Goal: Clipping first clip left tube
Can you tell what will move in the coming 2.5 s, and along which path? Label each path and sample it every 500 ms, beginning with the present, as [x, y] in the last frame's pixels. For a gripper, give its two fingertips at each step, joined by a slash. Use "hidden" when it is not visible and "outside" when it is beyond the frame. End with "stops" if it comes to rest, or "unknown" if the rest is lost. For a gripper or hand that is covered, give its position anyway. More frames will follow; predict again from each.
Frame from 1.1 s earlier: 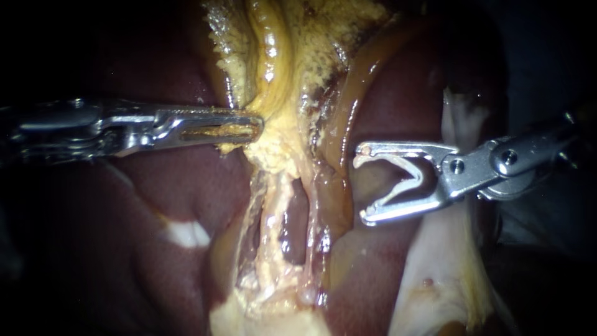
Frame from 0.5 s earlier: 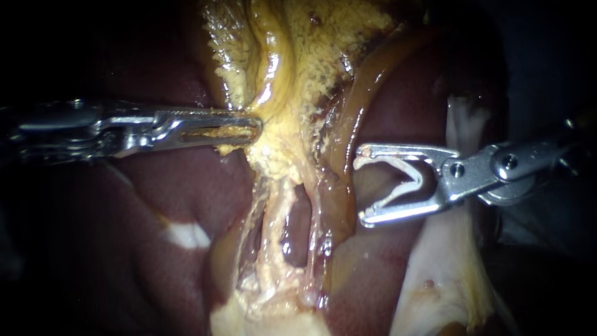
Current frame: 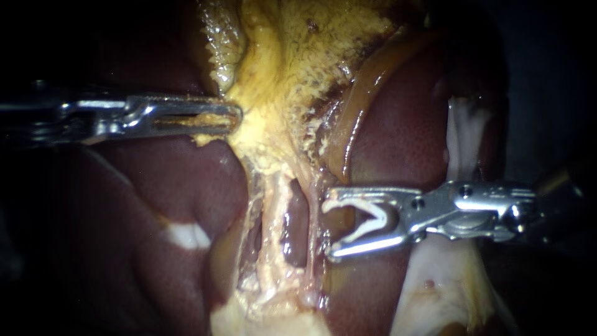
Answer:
white surgical clip: [358, 222] [298, 237] [293, 231] [277, 237] [268, 239] [262, 238]
left gripper: [242, 116]/[238, 124] [218, 85]/[215, 94] [215, 92]/[212, 102] stops
right gripper: [326, 194]/[330, 256] [274, 217]/[272, 264] [271, 212]/[266, 255] [261, 218]/[249, 262] [254, 220]/[238, 265] [245, 232]/[236, 252]

